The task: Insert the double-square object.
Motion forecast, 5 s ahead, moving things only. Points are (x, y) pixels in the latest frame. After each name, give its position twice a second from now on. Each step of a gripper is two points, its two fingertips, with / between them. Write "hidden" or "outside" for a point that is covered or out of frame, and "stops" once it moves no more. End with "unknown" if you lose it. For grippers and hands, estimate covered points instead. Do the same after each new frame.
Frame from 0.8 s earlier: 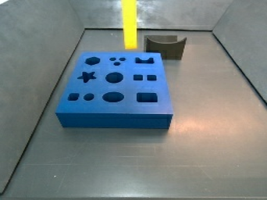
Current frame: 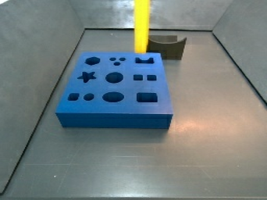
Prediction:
yellow double-square peg: (142, 9) (150, 18) (155, 25) (157, 32) (159, 37) (161, 40) (153, 39) (152, 43) (151, 49) (150, 59) (149, 64)
gripper: outside (164, 1)/outside (166, 10)/(149, 6) (165, 21)/(153, 15) (164, 25)/(157, 18) (164, 29)/(162, 22) (155, 28)/(154, 21) (155, 29)/(153, 22) (153, 40)/(153, 33) (152, 54)/(151, 45) (150, 58)/(150, 49)

